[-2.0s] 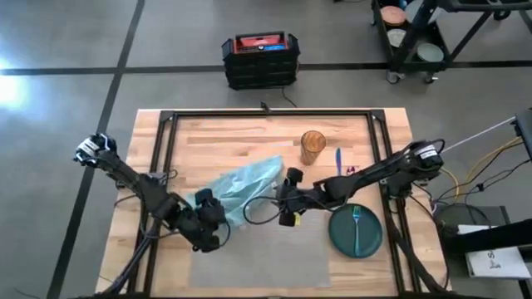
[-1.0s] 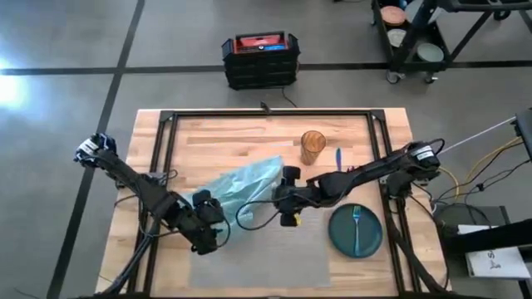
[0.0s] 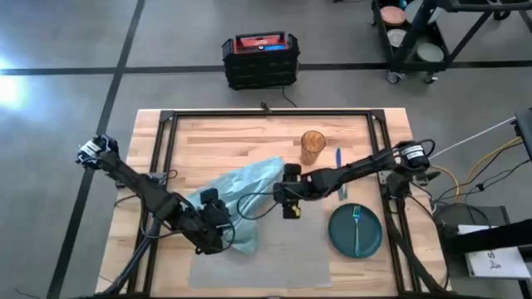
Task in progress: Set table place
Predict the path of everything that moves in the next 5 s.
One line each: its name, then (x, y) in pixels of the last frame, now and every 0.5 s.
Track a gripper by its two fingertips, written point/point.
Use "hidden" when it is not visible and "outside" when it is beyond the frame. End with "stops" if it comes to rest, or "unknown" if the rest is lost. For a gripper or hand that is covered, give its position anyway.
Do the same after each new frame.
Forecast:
left gripper: (221, 238)/(231, 223) (222, 238)/(232, 223) (224, 236)/(233, 221) (225, 235)/(235, 218) (228, 237)/(237, 220) (231, 241)/(240, 227) (235, 245)/(242, 233) (234, 250)/(242, 238) (232, 250)/(241, 239) (238, 250)/(244, 243) (237, 248)/(240, 244)
right gripper: (275, 199)/(275, 184) (278, 194)/(279, 178) (275, 191)/(277, 177) (272, 188)/(274, 177) stops

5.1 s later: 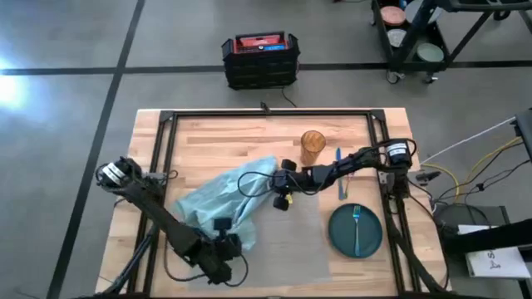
light blue cloth napkin: (226, 201) (234, 205) (241, 206) (242, 208) (243, 208) (243, 208) (241, 206) (244, 200) (247, 194) (250, 187) (252, 183)
left gripper: (236, 248)/(239, 244) (211, 245)/(213, 242) (206, 252)/(208, 248) (207, 252)/(209, 249) (207, 252)/(209, 249) (207, 252)/(209, 249) (207, 252)/(209, 249) (203, 235)/(205, 231) (197, 214)/(200, 209) (191, 193)/(195, 187) (191, 190)/(193, 185)
right gripper: (270, 184)/(271, 181) (290, 175)/(291, 172) (303, 204)/(303, 201) (303, 229)/(303, 226) (305, 232)/(305, 228) (307, 234)/(307, 231) (306, 229)/(306, 226) (309, 211)/(309, 208) (314, 191)/(314, 188) (319, 171)/(319, 168) (321, 169)/(321, 165)

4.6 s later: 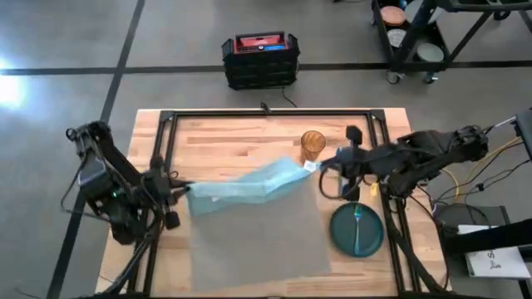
light blue cloth napkin: (251, 185) (252, 182) (253, 179) (254, 182) (258, 210) stops
left gripper: (190, 189)/(194, 183) (191, 191)/(193, 185) (192, 193)/(193, 187) (198, 204)/(198, 199) (225, 252)/(226, 248) (260, 267)/(262, 263) (265, 263)/(267, 258) (270, 259)/(272, 255) (274, 257)/(274, 252) (273, 258)/(274, 251) (253, 257)/(254, 244)
right gripper: (320, 167)/(320, 164) (321, 169)/(321, 166) (322, 171)/(322, 168) (322, 179)/(322, 176) (320, 209)/(320, 206) (318, 221)/(319, 213) (296, 272)/(294, 256) (280, 269)/(281, 254) (279, 262)/(281, 250) (282, 260)/(283, 253) (288, 267)/(289, 263)

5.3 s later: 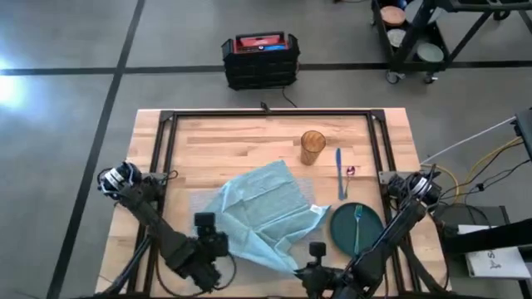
light blue cloth napkin: (262, 216) (268, 221) (271, 225) (271, 225) (268, 223) (265, 220) (262, 203) (261, 183) (255, 158) (253, 164) (263, 206)
left gripper: (224, 252)/(225, 235) (215, 250)/(214, 233) (219, 248)/(216, 240) (217, 246)/(216, 242) (210, 236)/(208, 233) (200, 223)/(199, 220) (193, 197)/(192, 194) (183, 163)/(183, 159) (175, 140)/(174, 137) (181, 171)/(181, 168) (194, 238)/(194, 235)
right gripper: (293, 274)/(294, 271) (307, 283)/(308, 280) (315, 291)/(316, 287) (315, 291)/(316, 287) (316, 272)/(317, 269) (317, 248)/(318, 245) (324, 195)/(325, 192) (330, 153)/(331, 149) (331, 134)/(331, 130) (326, 172)/(327, 168) (321, 232)/(322, 229)

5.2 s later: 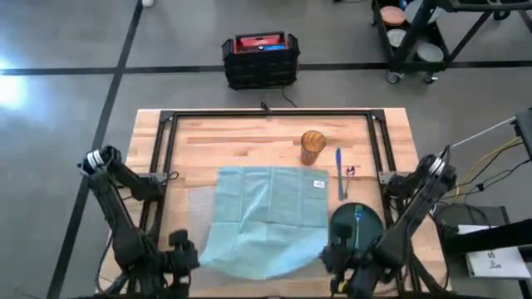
light blue cloth napkin: (268, 223) (264, 236) (264, 222) (263, 212) (263, 209) stops
left gripper: (199, 265)/(199, 262) (199, 289)/(199, 286) (202, 247)/(201, 244) (204, 211)/(203, 208) (204, 204)/(202, 201) (205, 207)/(202, 199) (206, 204)/(205, 194) (208, 194)/(210, 185) (209, 188)/(214, 180) stops
right gripper: (319, 257)/(320, 253) (318, 279)/(319, 276) (323, 243)/(324, 240) (318, 211)/(320, 207) (318, 201)/(320, 198) stops

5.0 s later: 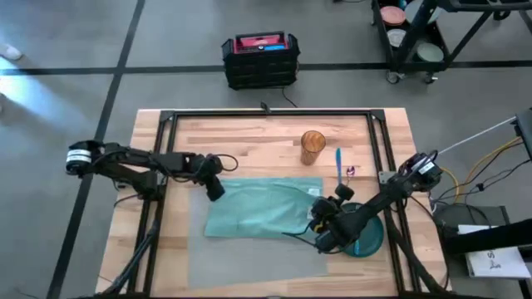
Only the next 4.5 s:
left gripper: (212, 187)/(217, 180) (213, 186)/(216, 181) (212, 185)/(215, 181) (212, 184)/(215, 181) (211, 182)/(214, 180) (211, 181)/(213, 178) (210, 180)/(213, 176) (209, 181)/(214, 173) (208, 208)/(216, 198) (210, 229)/(219, 220)
right gripper: (316, 201)/(318, 198) (316, 201)/(318, 198) (316, 201)/(318, 198) (316, 201)/(318, 198) (316, 201)/(318, 198) (316, 201)/(318, 198) (315, 202)/(320, 196) (314, 205)/(325, 193) (311, 213)/(322, 200) (306, 227)/(315, 216)

